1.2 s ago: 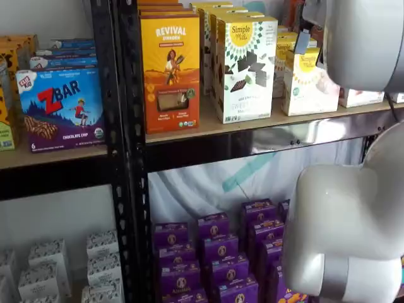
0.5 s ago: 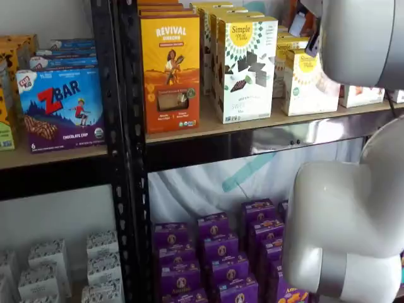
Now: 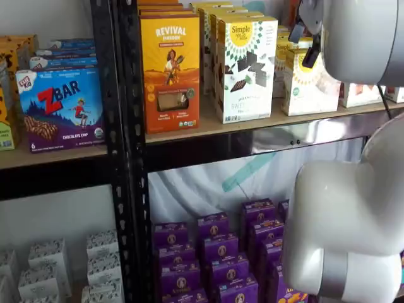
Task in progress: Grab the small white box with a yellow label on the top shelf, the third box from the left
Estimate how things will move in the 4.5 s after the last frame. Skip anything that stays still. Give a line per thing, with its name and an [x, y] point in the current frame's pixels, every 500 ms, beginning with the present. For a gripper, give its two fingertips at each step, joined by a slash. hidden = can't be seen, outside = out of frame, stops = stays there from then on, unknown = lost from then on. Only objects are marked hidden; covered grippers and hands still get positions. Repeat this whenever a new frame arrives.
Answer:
robot gripper: [293, 41]/[307, 66] [297, 44]/[312, 71] [300, 48]/[317, 76] [300, 50]/[314, 78] [299, 52]/[312, 80] [300, 53]/[312, 80] [301, 54]/[310, 80] [302, 58]/[308, 80] [304, 59]/[310, 79] [307, 59]/[314, 79]

